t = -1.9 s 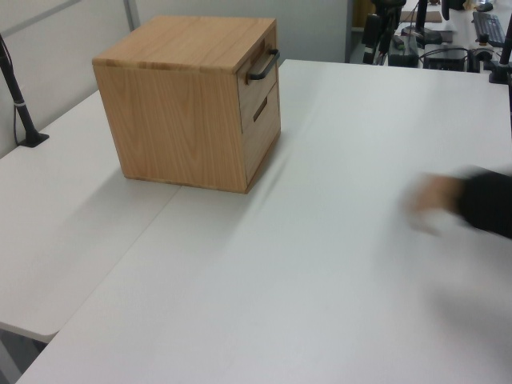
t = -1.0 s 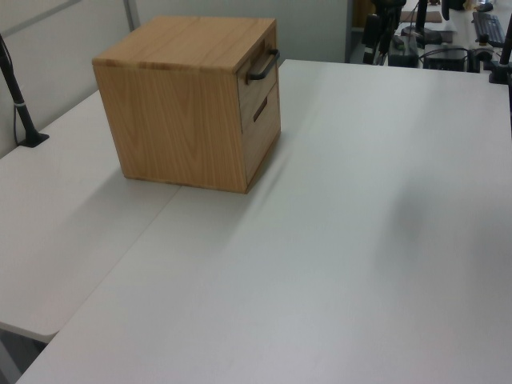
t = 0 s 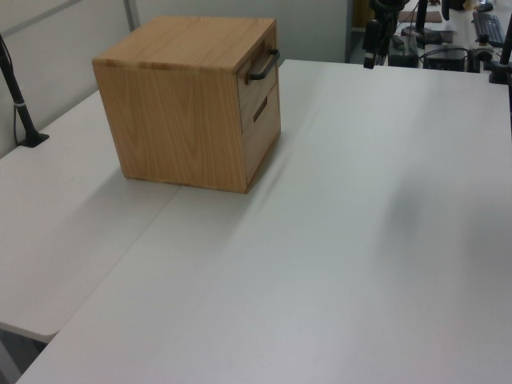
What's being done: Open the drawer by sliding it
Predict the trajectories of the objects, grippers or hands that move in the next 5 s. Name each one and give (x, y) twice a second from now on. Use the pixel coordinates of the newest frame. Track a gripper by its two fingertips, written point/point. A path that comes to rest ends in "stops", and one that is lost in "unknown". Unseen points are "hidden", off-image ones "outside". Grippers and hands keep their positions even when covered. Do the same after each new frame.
gripper: (381, 56)/(369, 68) (380, 57)/(369, 72) (351, 49)/(330, 54) (347, 52)/(332, 56) (353, 48)/(328, 52) (349, 47)/(322, 48) (349, 47)/(322, 48) (348, 48)/(319, 46) (331, 57)/(300, 49) (325, 59)/(294, 50) (330, 59)/(298, 52)

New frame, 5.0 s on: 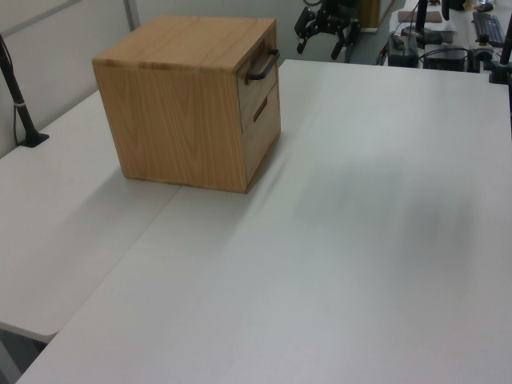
wooden drawer with black handle: (214, 77) (214, 77) (214, 77) (214, 77) (214, 77) (214, 77) (215, 77) (220, 77) (240, 78) (258, 79) (272, 80)
gripper: (331, 58)/(299, 52) (335, 56)/(302, 49) (312, 59)/(286, 46) (298, 64)/(277, 51) (287, 69)/(271, 59) (283, 65)/(269, 56) (276, 67)/(269, 62) (278, 66)/(273, 63) (299, 67)/(294, 65) (319, 68)/(313, 67) (334, 68)/(328, 68)

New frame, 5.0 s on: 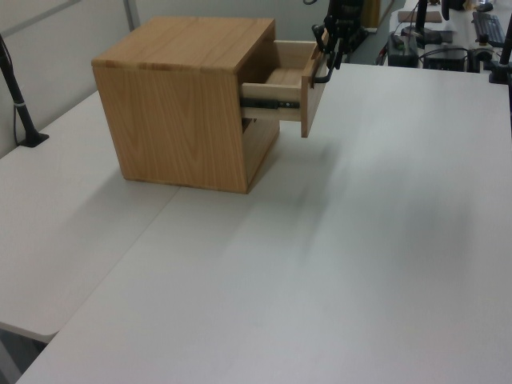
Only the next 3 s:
wooden drawer with black handle: (274, 80) (283, 82) (290, 82) stops
gripper: (335, 68)/(329, 68) (346, 67)/(341, 67) (360, 65)/(349, 67) (386, 48)/(357, 56) (400, 28)/(379, 37) (407, 22)/(390, 31) (403, 33)/(389, 45)

